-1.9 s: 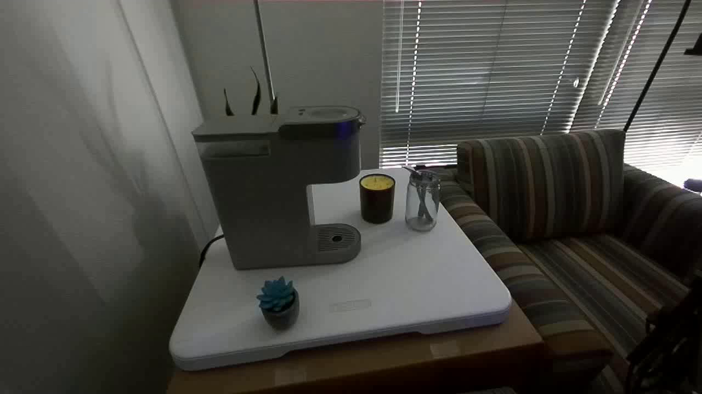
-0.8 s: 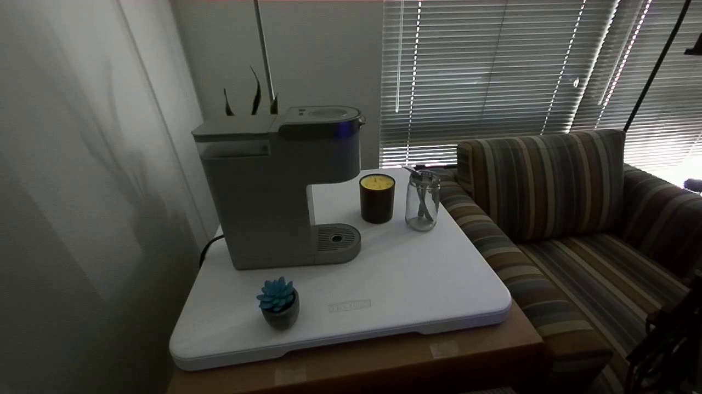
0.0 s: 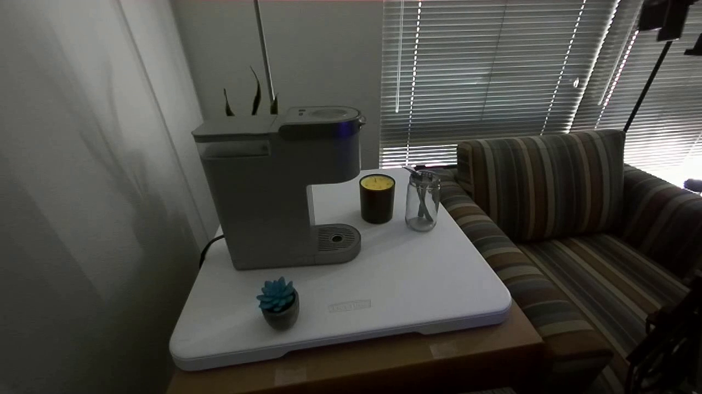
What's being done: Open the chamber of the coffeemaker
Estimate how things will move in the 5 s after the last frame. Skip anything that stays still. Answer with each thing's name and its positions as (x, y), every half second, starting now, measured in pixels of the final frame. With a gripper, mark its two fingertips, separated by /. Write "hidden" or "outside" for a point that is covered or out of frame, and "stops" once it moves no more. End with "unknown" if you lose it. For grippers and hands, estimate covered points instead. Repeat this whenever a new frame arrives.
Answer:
gripper: (660, 38)/(647, 28) (553, 69)/(544, 52) (484, 86)/(477, 63) (476, 88)/(456, 66) (450, 116)/(410, 96) (424, 134)/(387, 118) (400, 137)/(386, 130) (384, 136)/(383, 136) (375, 143)/(375, 142) (364, 127)/(363, 127) (355, 115)/(355, 115)

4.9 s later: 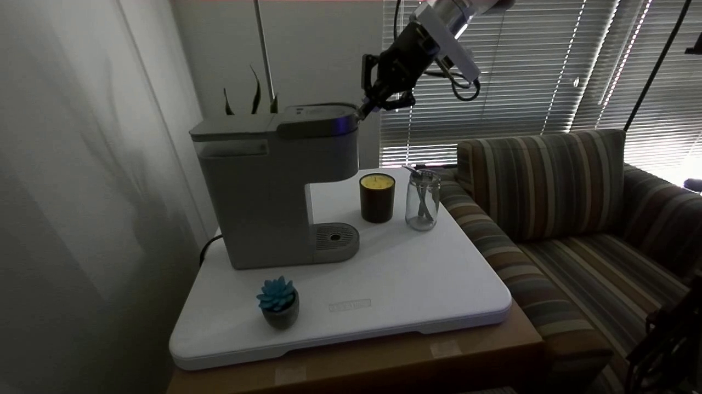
gray coffeemaker lid: (318, 119) (316, 110) (314, 106) (314, 105) (315, 106) (315, 106) (315, 106) (315, 106) (314, 105) stops
gripper: (359, 119)/(358, 119) (346, 102)/(346, 102) (343, 96)/(343, 95) (336, 70)/(336, 69) (333, 49)/(333, 49) (366, 69)/(365, 68) (362, 81)/(361, 81) (351, 86)/(351, 85) (346, 81)/(345, 81) (343, 76)/(342, 76) (338, 74)/(338, 74)

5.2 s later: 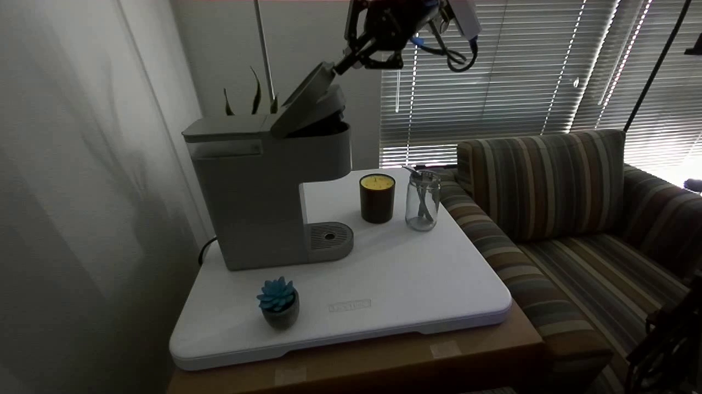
gripper: (336, 73)/(336, 73) (331, 63)/(331, 62) (327, 58)/(327, 58) (325, 57)/(325, 57) (322, 54)/(322, 53) (305, 41)/(305, 40) (327, 33)/(327, 33) (393, 8)/(393, 7) outside outside (460, 0)/outside

